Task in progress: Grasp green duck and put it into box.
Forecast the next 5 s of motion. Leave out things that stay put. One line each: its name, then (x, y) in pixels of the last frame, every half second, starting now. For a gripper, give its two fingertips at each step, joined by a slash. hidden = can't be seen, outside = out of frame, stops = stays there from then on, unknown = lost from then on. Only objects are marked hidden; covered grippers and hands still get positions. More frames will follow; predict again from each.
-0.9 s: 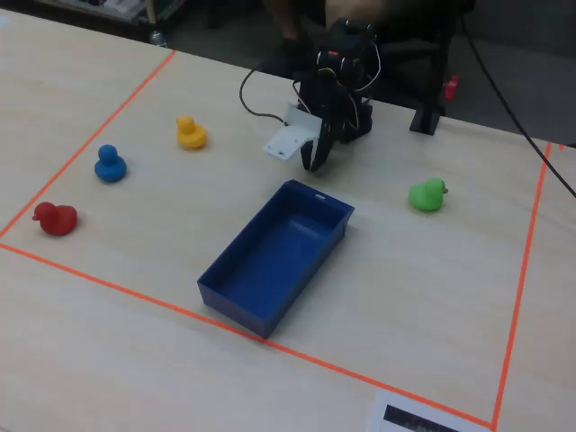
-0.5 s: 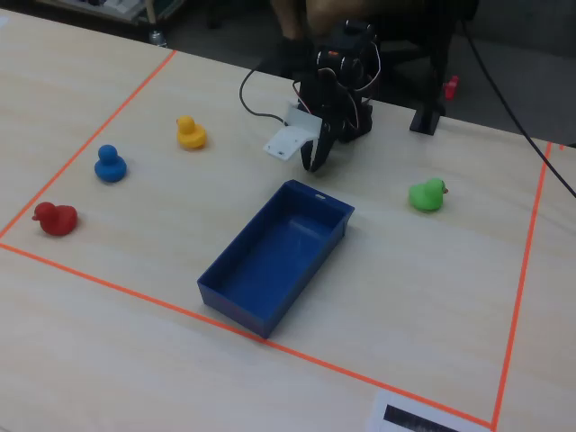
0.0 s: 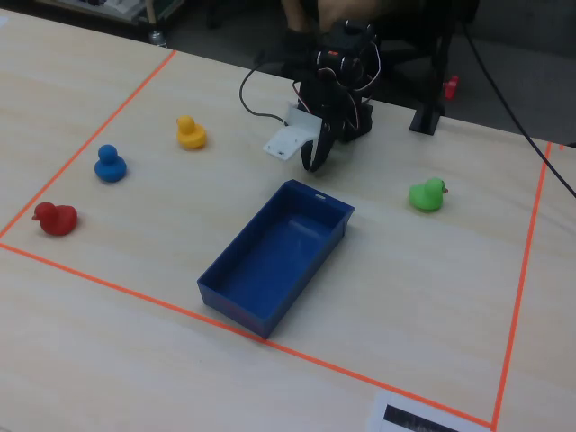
black robot gripper: (307, 170)/(313, 172) (307, 170)/(313, 172) (307, 170)/(313, 172) (307, 170)/(314, 173) (298, 172)/(311, 179) (310, 143)/(334, 153) (350, 144)/(387, 151) (406, 170)/(456, 171) (418, 181)/(469, 181) (418, 188)/(468, 188) (421, 189)/(453, 190)

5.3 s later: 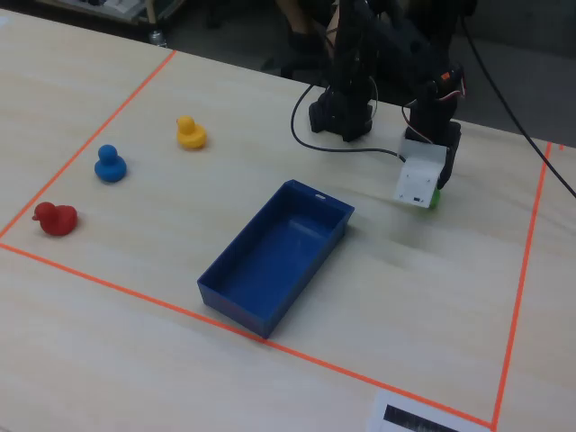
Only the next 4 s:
green rubber duck: (425, 193) (364, 196) (311, 213) (278, 234) (260, 259) (257, 264) stops
black robot gripper: (425, 187)/(439, 189) (364, 191)/(378, 197) (311, 207)/(322, 214) (292, 195)/(301, 200) (295, 164)/(302, 165) (298, 163)/(304, 163) (300, 170)/(307, 171) (303, 175)/(310, 176) (308, 172)/(315, 174)

